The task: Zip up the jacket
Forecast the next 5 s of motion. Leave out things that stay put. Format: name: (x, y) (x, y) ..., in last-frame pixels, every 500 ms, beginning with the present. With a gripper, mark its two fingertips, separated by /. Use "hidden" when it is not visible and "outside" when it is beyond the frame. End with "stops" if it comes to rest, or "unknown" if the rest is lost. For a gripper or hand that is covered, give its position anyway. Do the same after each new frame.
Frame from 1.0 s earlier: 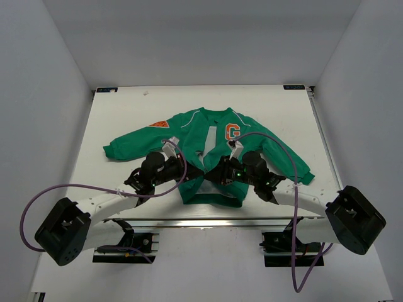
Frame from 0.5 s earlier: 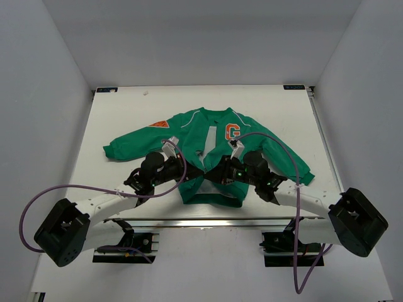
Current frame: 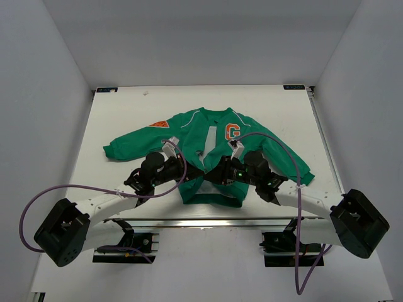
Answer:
robot's left gripper: (203, 172)/(203, 172) (203, 172)/(203, 172) (203, 173)/(203, 173) (202, 175)/(202, 175) (201, 175)/(201, 175) (199, 177)/(199, 177) (199, 182)/(199, 182) (198, 176)/(200, 176) (184, 155)/(202, 164) (196, 142)/(212, 159) (206, 138)/(220, 155)
robot's right gripper: (203, 176)/(206, 176) (201, 175)/(204, 174) (204, 176)/(204, 176) (203, 172)/(203, 172) (203, 168)/(203, 168) (205, 168)/(205, 168) (207, 169)/(207, 169) (207, 157)/(207, 157) (212, 150)/(212, 150) (215, 141)/(215, 141) (215, 141)/(215, 141)

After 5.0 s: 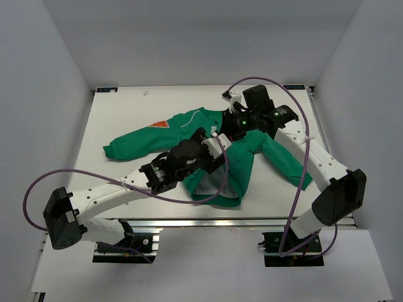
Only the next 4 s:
green jacket: (210, 154) (210, 154) (210, 154) (210, 154) (210, 154) (210, 155) (210, 165) stops
robot's left gripper: (207, 137)/(221, 154) (209, 138)/(221, 155) (219, 149)/(219, 149) (215, 154)/(215, 154) (209, 154)/(209, 154) (203, 162)/(203, 162) (196, 184)/(208, 196) (181, 173)/(202, 178) (113, 144)/(129, 130)
robot's right gripper: (215, 141)/(215, 141) (217, 140)/(217, 140) (218, 143)/(218, 143) (222, 141)/(222, 141) (215, 127)/(215, 127) (218, 99)/(218, 99) (222, 102)/(223, 102) (222, 95)/(239, 92) (262, 120)/(282, 124)

